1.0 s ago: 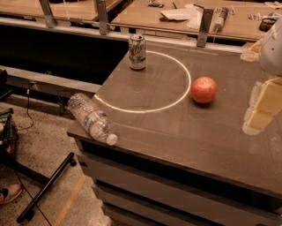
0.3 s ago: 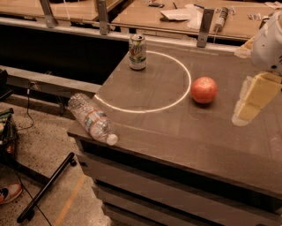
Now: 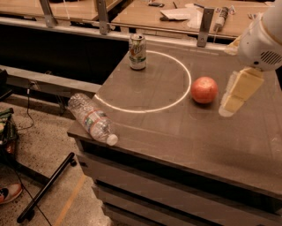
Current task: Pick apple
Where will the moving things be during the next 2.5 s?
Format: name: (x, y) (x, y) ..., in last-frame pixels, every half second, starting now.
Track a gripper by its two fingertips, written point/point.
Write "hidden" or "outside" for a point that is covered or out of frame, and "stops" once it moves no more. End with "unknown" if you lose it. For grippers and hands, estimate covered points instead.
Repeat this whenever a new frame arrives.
red apple: (204, 90) (204, 90) (204, 90) (204, 90) (203, 91) (203, 84)
robot gripper: (225, 114)/(226, 51) (211, 106)/(216, 53) (204, 107)/(211, 60) (199, 108)/(205, 73) (196, 103)/(199, 80) (197, 97)/(199, 74)

